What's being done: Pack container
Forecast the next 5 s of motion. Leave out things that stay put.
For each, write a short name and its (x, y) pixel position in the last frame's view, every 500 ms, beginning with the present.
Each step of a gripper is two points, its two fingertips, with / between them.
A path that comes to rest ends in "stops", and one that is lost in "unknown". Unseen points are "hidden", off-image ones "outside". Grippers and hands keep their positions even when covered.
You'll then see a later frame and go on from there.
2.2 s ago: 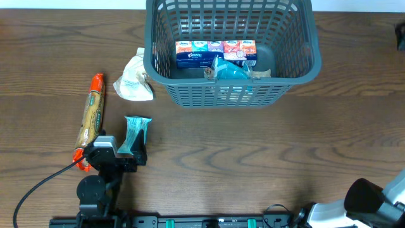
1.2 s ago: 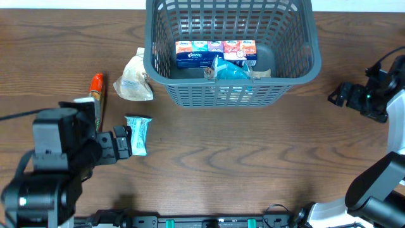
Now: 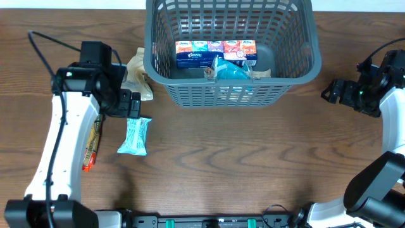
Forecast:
small teal packet: (135, 136) (135, 136) (135, 136) (135, 136) (135, 136) (135, 137) (150, 116) (173, 80) (197, 45) (206, 42) (212, 47)
robot's left gripper: (101, 106)/(135, 110) (109, 121)/(140, 123) (115, 130)/(145, 132) (117, 134)/(146, 135) (122, 139)/(143, 139) (132, 139)/(134, 139) (124, 118)/(127, 118) (107, 70)/(110, 70) (176, 41)/(179, 42) (218, 44)/(219, 46) (207, 34)/(208, 36)

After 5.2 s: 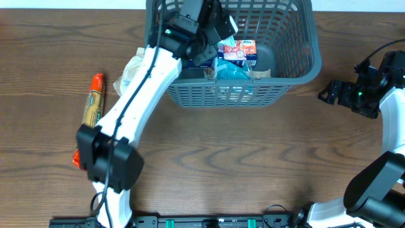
small teal packet: (214, 48) (206, 60) (197, 71) stops
spaghetti pack with orange ends: (90, 122) (90, 122) (90, 122) (90, 122) (90, 122) (90, 122) (90, 122) (91, 123) (92, 123) (87, 119) (82, 113)
robot's left gripper: (206, 40)/(207, 43) (199, 35)/(213, 64) (190, 18)/(211, 49) (86, 26)/(128, 45) (35, 76)/(77, 77) (67, 120)/(103, 119) (67, 120)/(100, 119) (71, 113)/(102, 116) (81, 117)/(109, 122) (94, 121)/(98, 121) (94, 121)/(97, 122)

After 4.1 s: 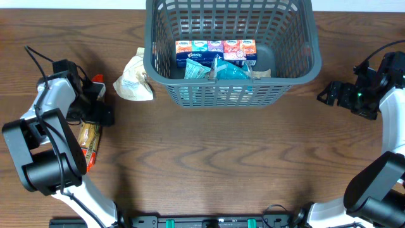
small teal packet: (197, 72) (197, 72) (197, 72) (197, 72) (197, 72) (201, 72) (208, 71) (208, 71) hidden hidden hidden
spaghetti pack with orange ends: (92, 123) (86, 117) (80, 111) (79, 94) (108, 40) (166, 28) (193, 28) (198, 32) (215, 39) (231, 45) (233, 54)
grey plastic basket: (232, 48) (232, 48) (232, 48) (232, 48) (232, 48) (237, 48) (246, 47) stops
robot's left gripper: (82, 119)/(110, 123) (94, 120)/(97, 121) (91, 120)/(95, 121) (76, 87)/(81, 88) (107, 10)/(112, 12) outside/(182, 3) (195, 10)/(197, 15) outside/(191, 4) (222, 6)/(224, 12) (243, 22)/(244, 27) (235, 44)/(237, 48)

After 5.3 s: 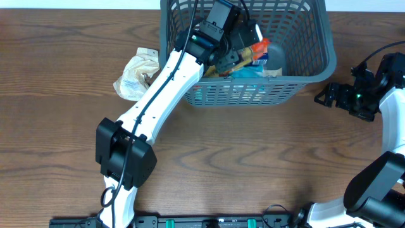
crumpled beige pouch: (136, 76) (136, 76) (136, 76) (136, 76) (136, 76) (136, 76) (136, 76) (136, 76) (138, 75) (140, 77) (132, 51)
robot's left gripper: (226, 31)/(235, 56) (223, 18)/(237, 52) outside/(178, 21) (66, 0)/(114, 15) (86, 31)/(120, 38) (105, 47)/(135, 53) (113, 67)/(142, 72) (116, 69)/(144, 74) (127, 78)/(140, 81) (129, 82)/(138, 83) (116, 53)/(127, 55)

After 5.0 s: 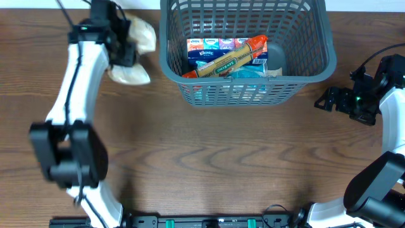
crumpled beige pouch: (132, 51) (116, 18) (192, 23) (241, 25) (238, 30) (233, 44) (228, 59) stops
robot's left gripper: (116, 53)/(127, 55) (90, 6)/(105, 8) outside/(189, 4) (219, 2)/(224, 15) (220, 11)/(224, 23) (214, 32)/(217, 43) (211, 22)/(220, 53) (210, 20)/(220, 53) outside outside/(69, 3) (36, 60)/(78, 53)
robot's right gripper: (322, 105)/(350, 115) (322, 105)/(350, 115) (322, 105)/(350, 115) (322, 105)/(350, 115) (322, 106)/(350, 116) (322, 105)/(350, 116) (322, 106)/(350, 116) (322, 105)/(350, 116) (322, 104)/(351, 114) (337, 77)/(369, 84) (355, 60)/(397, 67)

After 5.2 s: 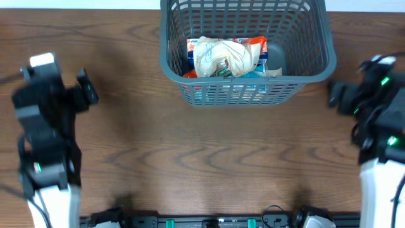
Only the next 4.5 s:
robot's left gripper: (38, 84)/(80, 74) (53, 122)/(93, 111) stops
robot's right gripper: (334, 84)/(374, 88) (307, 121)/(346, 123) (297, 127)/(333, 130) (295, 135)/(330, 138) (296, 129)/(331, 131) (287, 121)/(323, 118) (288, 122)/(324, 122) (282, 129)/(317, 125) (293, 126)/(329, 127) (295, 125)/(330, 128)

